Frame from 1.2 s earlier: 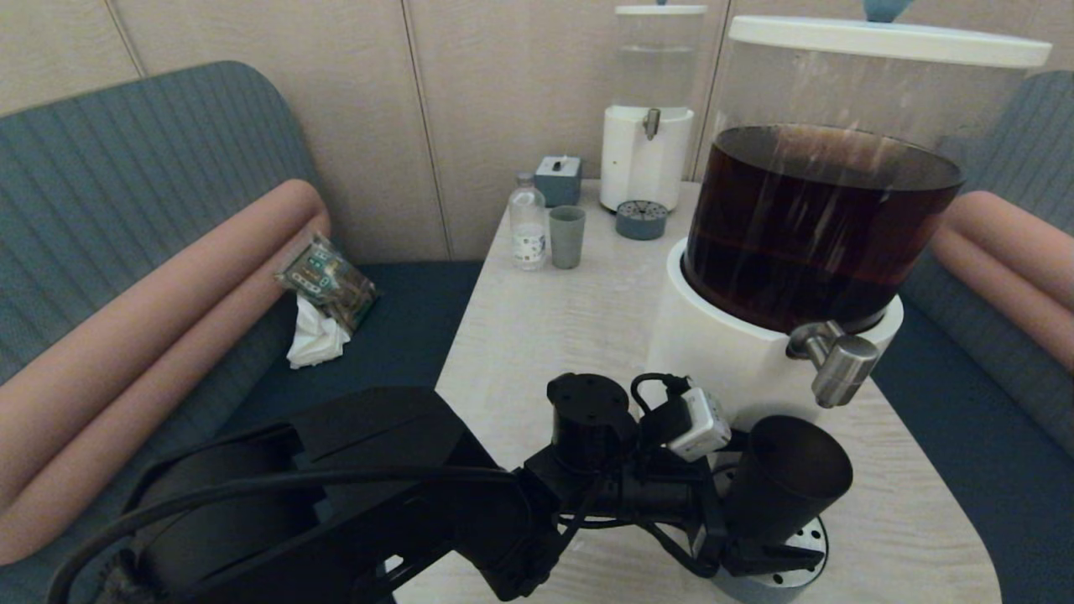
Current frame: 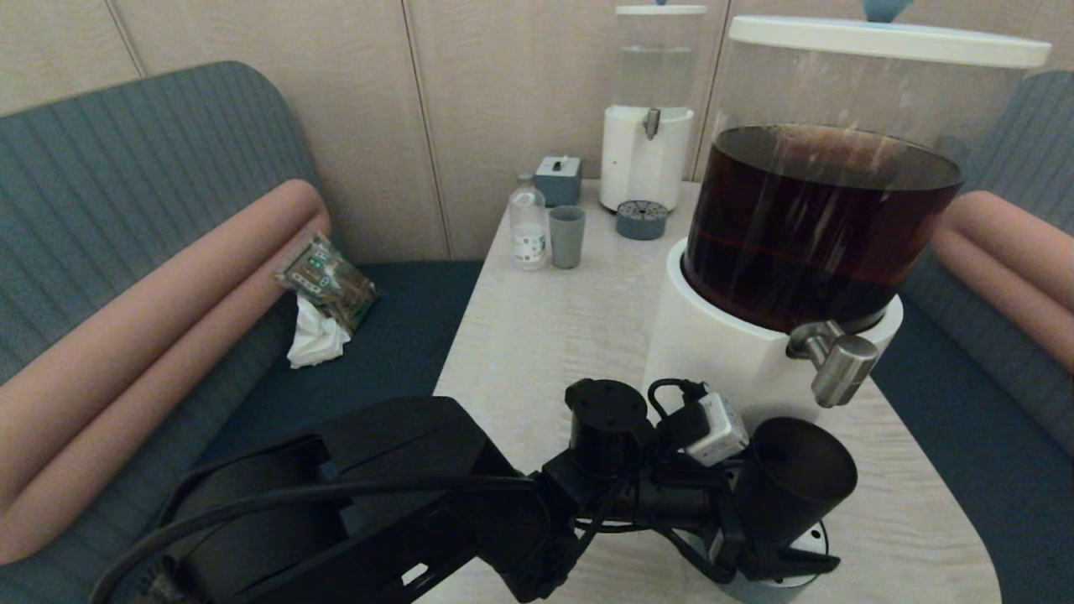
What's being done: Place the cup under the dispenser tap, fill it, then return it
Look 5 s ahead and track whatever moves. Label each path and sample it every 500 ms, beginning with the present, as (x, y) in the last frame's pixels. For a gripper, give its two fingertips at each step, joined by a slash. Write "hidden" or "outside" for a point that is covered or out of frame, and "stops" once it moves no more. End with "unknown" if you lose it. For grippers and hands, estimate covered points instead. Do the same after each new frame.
dark plastic cup: (785, 492) (788, 502) (784, 510) (733, 473) (683, 436) (584, 372) (514, 325) (502, 334) (501, 350) stops
robot's left gripper: (776, 441)/(822, 539) (782, 461)/(810, 519) (773, 476)/(799, 535) (732, 450)/(767, 501) (677, 411)/(715, 454) (582, 352)/(618, 380) (505, 308)/(537, 324) (493, 316)/(523, 329) (497, 340)/(525, 353) (498, 347)/(526, 361) (492, 351)/(533, 371)

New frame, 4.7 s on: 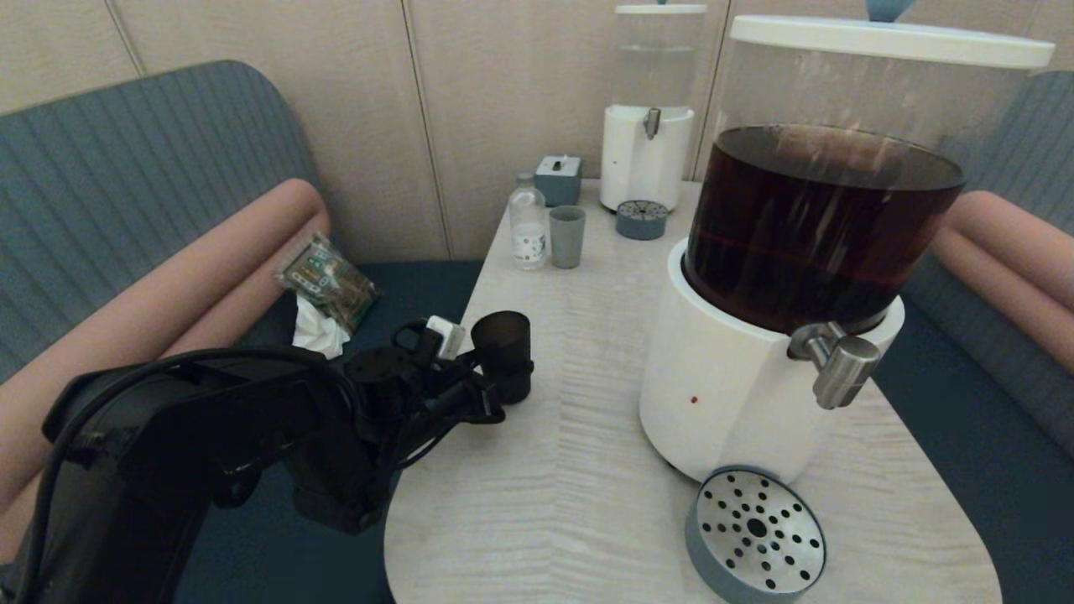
robot's left gripper: (495, 348)/(529, 364) (490, 352)/(534, 374) (476, 373)/(526, 399) (445, 398)/(501, 434) (351, 377)/(412, 425) (290, 395)/(293, 398) (175, 374)/(176, 375) outside outside outside outside

